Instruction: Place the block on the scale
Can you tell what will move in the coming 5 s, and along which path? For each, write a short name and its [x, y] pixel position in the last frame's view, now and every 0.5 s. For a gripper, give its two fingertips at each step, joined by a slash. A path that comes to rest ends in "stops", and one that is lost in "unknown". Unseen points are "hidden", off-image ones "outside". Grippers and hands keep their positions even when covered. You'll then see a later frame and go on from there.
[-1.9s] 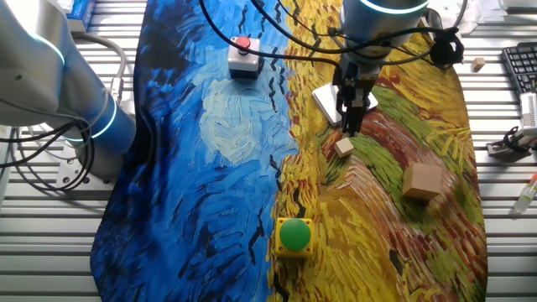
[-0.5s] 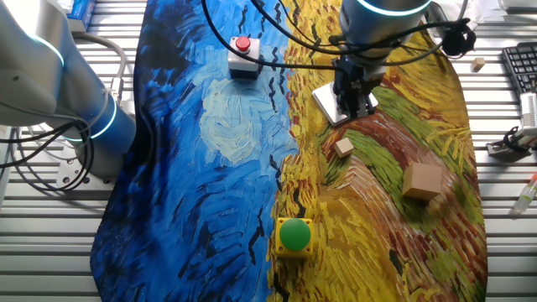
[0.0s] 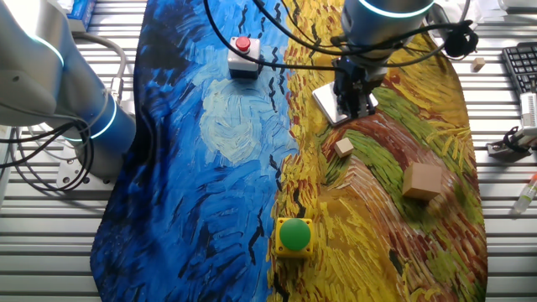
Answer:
gripper: [343, 111]/[343, 111] [342, 111]/[342, 111] [343, 112]/[343, 112] [340, 113]/[341, 115] [335, 116]/[341, 128] [339, 121]/[352, 146] [349, 126]/[360, 149] [349, 126]/[360, 149] [348, 125]/[359, 149] [349, 130]/[357, 145] [351, 130]/[357, 146]

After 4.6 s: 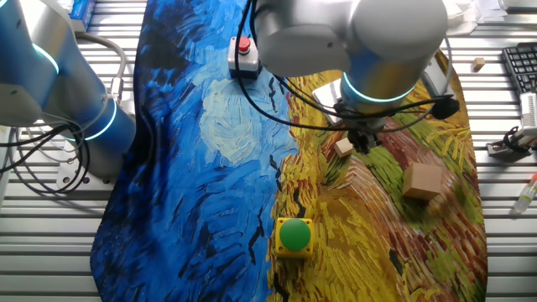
gripper: [349, 129]/[357, 145] [350, 130]/[357, 145] [350, 130]/[357, 145] [349, 130]/[356, 146] [348, 130]/[354, 146] [344, 129]/[356, 150] [345, 136]/[359, 158] [343, 136]/[356, 157] [342, 138]/[352, 156] [344, 143]/[349, 152] [342, 137]/[348, 147]

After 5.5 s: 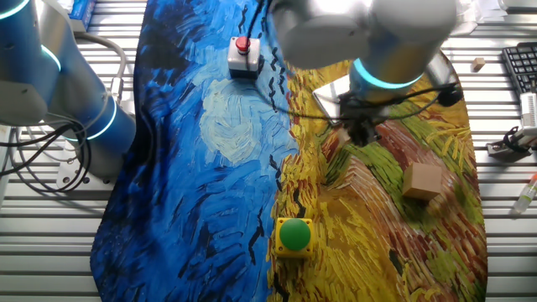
small wooden block: [347, 136] [357, 122] [360, 119] [362, 117] [362, 117] [362, 118] [360, 112] [346, 102] [342, 96] stops
gripper: [350, 128]/[354, 138] [360, 116]/[364, 126] [364, 112]/[368, 122] [364, 112]/[368, 122] [363, 113]/[368, 122] [362, 113]/[369, 122] [359, 108]/[365, 117] [345, 94]/[351, 104] stops

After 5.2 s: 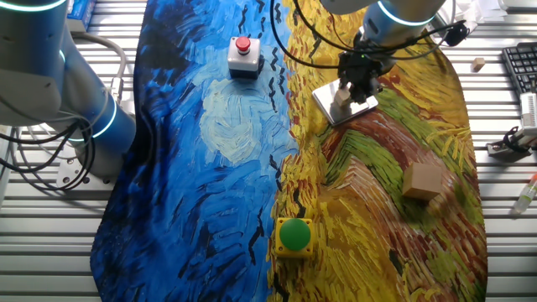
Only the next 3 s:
gripper: [343, 91]/[349, 100] [342, 91]/[351, 103] [339, 83]/[347, 96] [333, 82]/[341, 96] [334, 92]/[336, 95] [339, 93]/[339, 93] [335, 90]/[335, 90]

